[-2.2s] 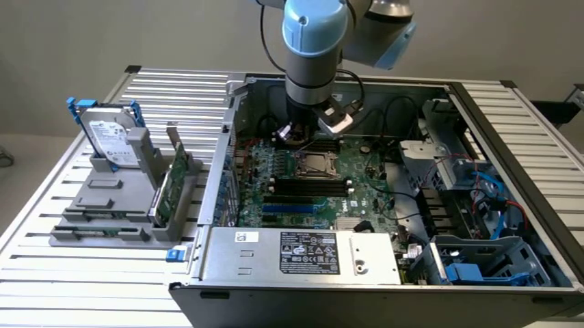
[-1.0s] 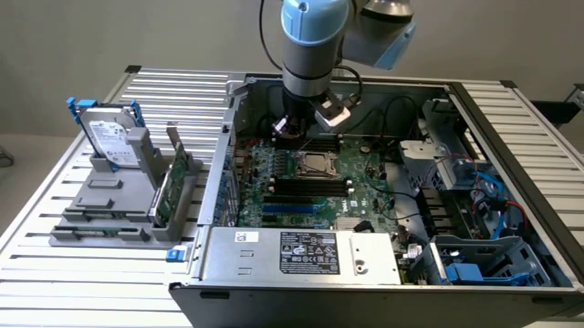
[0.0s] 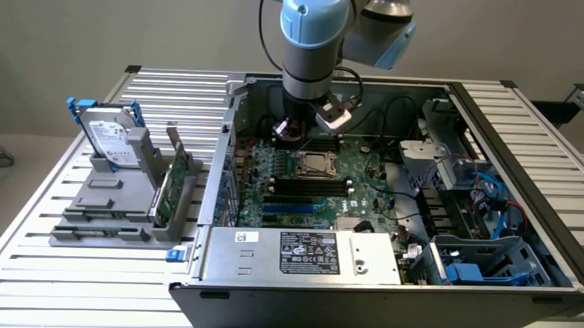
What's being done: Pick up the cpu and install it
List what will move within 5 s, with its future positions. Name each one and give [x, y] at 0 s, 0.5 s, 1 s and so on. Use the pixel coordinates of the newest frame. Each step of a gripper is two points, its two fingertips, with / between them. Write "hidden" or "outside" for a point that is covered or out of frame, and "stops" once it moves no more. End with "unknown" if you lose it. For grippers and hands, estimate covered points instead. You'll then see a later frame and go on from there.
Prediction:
gripper: [301, 140]/[301, 140] [302, 141]/[302, 141] [303, 142]/[303, 142] [304, 143]/[305, 143] [306, 145]/[306, 145] [307, 146]/[307, 146] [309, 147]/[309, 147] stops

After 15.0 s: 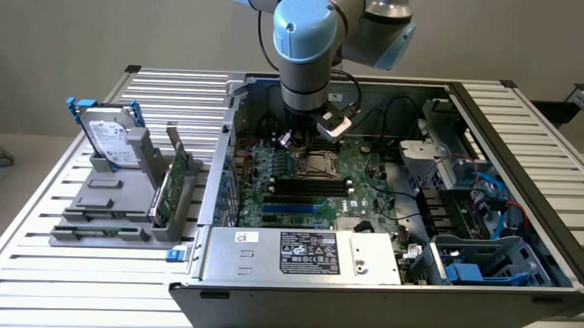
gripper: [306, 150]/[307, 150] [306, 150]/[307, 150] [306, 150]/[307, 150] [306, 150]/[307, 150] [307, 149]/[307, 149] [307, 148]/[307, 148] [307, 143]/[308, 143] [308, 137]/[308, 137] stops

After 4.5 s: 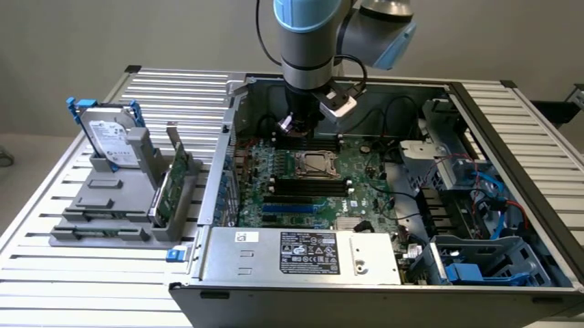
gripper: [308, 136]/[308, 136] [308, 136]/[308, 136] [308, 136]/[308, 136] [308, 133]/[309, 133] [309, 127]/[309, 127] [310, 120]/[310, 120] [311, 114]/[311, 113] [311, 106]/[312, 106] [312, 99]/[313, 99] [313, 91]/[314, 91] [314, 83]/[314, 83]

